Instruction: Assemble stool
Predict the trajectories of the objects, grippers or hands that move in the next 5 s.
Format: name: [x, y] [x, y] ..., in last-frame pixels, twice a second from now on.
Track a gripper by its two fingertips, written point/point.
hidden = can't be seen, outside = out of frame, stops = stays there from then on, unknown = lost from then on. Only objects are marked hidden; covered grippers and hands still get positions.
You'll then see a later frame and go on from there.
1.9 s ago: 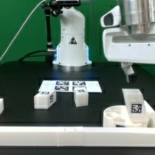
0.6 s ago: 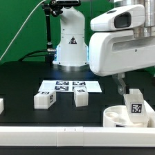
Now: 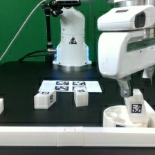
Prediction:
white stool leg with tags: [135, 107] [135, 107] [135, 107] [134, 107] [134, 107] [136, 107] [139, 107] [141, 107] [144, 107] [146, 108] [147, 108]
gripper: [130, 95]/[144, 87] [139, 98]/[140, 89] [139, 104]/[137, 94] [138, 101]/[138, 96] [135, 101]/[141, 96] [131, 100]/[145, 97] [135, 99]/[151, 98] [135, 98]/[153, 99] [137, 97]/[153, 100] [141, 96]/[152, 100] [145, 95]/[152, 101]

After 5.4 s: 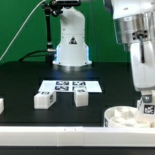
white stool leg with tags: [147, 108] [146, 107] [143, 107] stops
gripper: [147, 95]/[147, 101] [154, 95]/[150, 102] [150, 87]/[151, 95] [148, 82]/[154, 90] [127, 81]/[142, 88] [117, 82]/[132, 87] [107, 86]/[134, 89] [104, 88]/[135, 87] [91, 89]/[122, 86] [82, 92]/[112, 90] [72, 98]/[99, 98]

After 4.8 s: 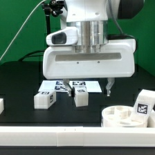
white stool leg with tags: [81, 96] [81, 96] [81, 96] [81, 96] [81, 96] [81, 96] [81, 96] hidden hidden [83, 93] [90, 83]
gripper: [77, 96]/[106, 95] [68, 99]/[95, 99] [73, 98]/[98, 98] [75, 98]/[99, 97] [76, 99]/[100, 97] [75, 96]/[99, 96] [69, 95]/[92, 95] [70, 100]/[93, 100] [75, 100]/[87, 100] [76, 97]/[88, 97] [83, 86]/[95, 85]

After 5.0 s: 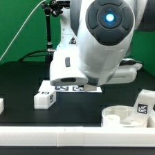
white stool leg with tags: [90, 83] [93, 81] [93, 82] [95, 83] [98, 83] [101, 82] [105, 82] [106, 85] [109, 88] [113, 89] [112, 89]
gripper: [83, 86]/[95, 85] [85, 85]/[98, 85] [86, 82]/[100, 82] [89, 80]/[103, 79] [90, 80]/[104, 80] [95, 77]/[111, 76] [95, 77]/[111, 76] [98, 80]/[115, 78] [101, 82]/[118, 81] [104, 82]/[121, 81] [105, 85]/[122, 83]

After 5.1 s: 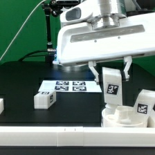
white stool leg with tags: [112, 89] [117, 91] [104, 93] [107, 93] [110, 95] [112, 97] [112, 99] [111, 101] [110, 102] [109, 104] [108, 103]
gripper: [104, 84]/[121, 82] [108, 85]/[125, 83] [95, 87]/[111, 85] [97, 87]/[114, 84] [102, 90]/[119, 87] [104, 92]/[120, 89] [104, 93]/[120, 91] [103, 96]/[118, 94] [100, 98]/[116, 96] [100, 99]/[116, 97] [93, 96]/[125, 91]

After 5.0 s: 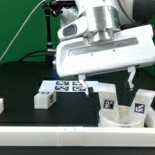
gripper: [93, 96]/[125, 91] [90, 79]/[124, 73] [92, 81]/[125, 75] [91, 83]/[124, 76] [93, 84]/[124, 77] [98, 83]/[124, 77] [104, 85]/[116, 80] [116, 90]/[114, 84] [115, 97]/[116, 89] [113, 97]/[114, 92] [112, 97]/[113, 93]

